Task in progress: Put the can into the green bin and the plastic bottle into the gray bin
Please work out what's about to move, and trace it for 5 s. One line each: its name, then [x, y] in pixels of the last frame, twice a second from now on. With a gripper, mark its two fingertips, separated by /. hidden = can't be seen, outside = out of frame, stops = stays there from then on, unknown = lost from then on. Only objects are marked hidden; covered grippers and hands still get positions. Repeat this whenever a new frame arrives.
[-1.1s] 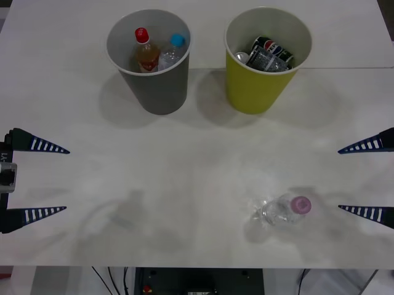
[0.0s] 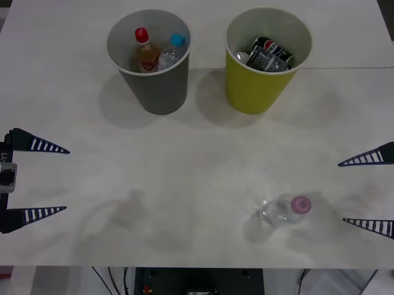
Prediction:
clear plastic bottle with pink cap: [284, 210] [284, 210] [284, 210] [284, 210] [285, 209] [285, 208] [285, 203] [280, 183] [267, 162] [251, 139] [237, 104]
robot's right gripper: [346, 218]/[340, 168] [325, 228]/[322, 180] [301, 231]/[302, 185] [279, 231]/[281, 187] [270, 232]/[271, 189] [270, 216]/[270, 204] [270, 207]/[270, 202] [266, 189]/[266, 184] [250, 171]/[252, 167] [235, 149]/[237, 146] [219, 118]/[222, 115]

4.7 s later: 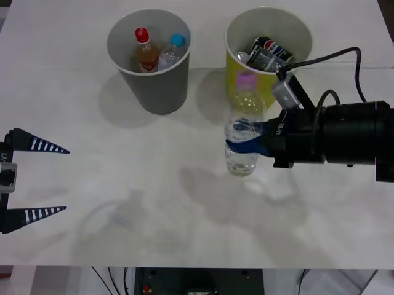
clear plastic bottle with pink cap: [244, 125] [230, 86] [196, 41] [157, 23] [146, 29] [139, 40] [137, 66] stops
robot's right gripper: [228, 136]/[230, 133] [215, 103]/[218, 100] [181, 54]/[184, 50] [143, 21]/[146, 18] [125, 17]/[129, 13] [113, 27]/[139, 3] [150, 45]/[174, 15] [211, 99]/[221, 55] [263, 146]/[262, 98] [295, 177]/[292, 127] [315, 202]/[310, 151]

